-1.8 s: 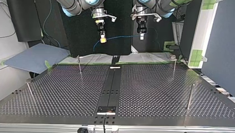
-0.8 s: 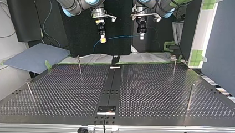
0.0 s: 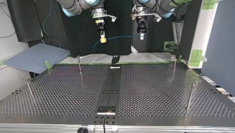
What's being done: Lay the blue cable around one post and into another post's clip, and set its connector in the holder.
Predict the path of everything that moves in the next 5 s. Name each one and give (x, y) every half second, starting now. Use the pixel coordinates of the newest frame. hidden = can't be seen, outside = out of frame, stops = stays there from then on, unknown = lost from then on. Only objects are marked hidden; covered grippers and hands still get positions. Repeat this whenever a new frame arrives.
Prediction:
blue cable: (134, 36) (134, 36) (134, 36) (134, 36) (134, 36) (134, 36) (135, 35) (135, 33) (135, 30) (136, 31) (139, 35)
robot's left gripper: (141, 39) (141, 39) (141, 39) (141, 39) (141, 39) (141, 39) (141, 39) (141, 37) (142, 31) (142, 33) (144, 36)
robot's right gripper: (103, 40) (103, 40) (103, 40) (103, 40) (103, 40) (103, 40) (106, 38) (106, 35) (106, 35) (108, 37) (116, 40)

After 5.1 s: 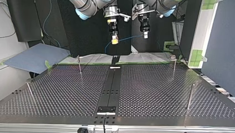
blue cable: (140, 36) (137, 43) (135, 50) (140, 61) (150, 66) (157, 68) (162, 73) (166, 78) (169, 82) (170, 82) (168, 82)
robot's left gripper: (145, 37) (154, 41) (163, 51) (179, 61) (187, 66) (195, 75) (209, 86) (221, 93) (214, 96) (214, 97) (211, 97)
robot's right gripper: (115, 41) (102, 48) (89, 56) (90, 60) (97, 62) (107, 63) (110, 65) (115, 69) (118, 71) (120, 71) (120, 71)

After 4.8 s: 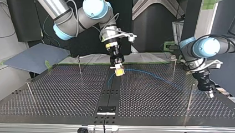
blue cable: (169, 82) (166, 81) (163, 81) (160, 80) (156, 80) (155, 79) (150, 77) (145, 74) (138, 69) (133, 65) (131, 65)
robot's left gripper: (211, 96) (204, 95) (201, 95) (195, 93) (194, 93) (195, 92) (195, 92) (194, 92) stops
robot's right gripper: (120, 71) (120, 70) (117, 67) (111, 64) (109, 63) (107, 61) (101, 57) (92, 52) (78, 48) (68, 42) (64, 40)

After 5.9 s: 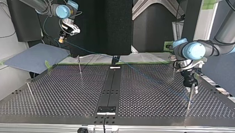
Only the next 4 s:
robot's right gripper: (63, 40) (61, 44) (64, 43) (64, 46) (67, 48) (67, 49) (63, 50) (66, 49) (65, 47)

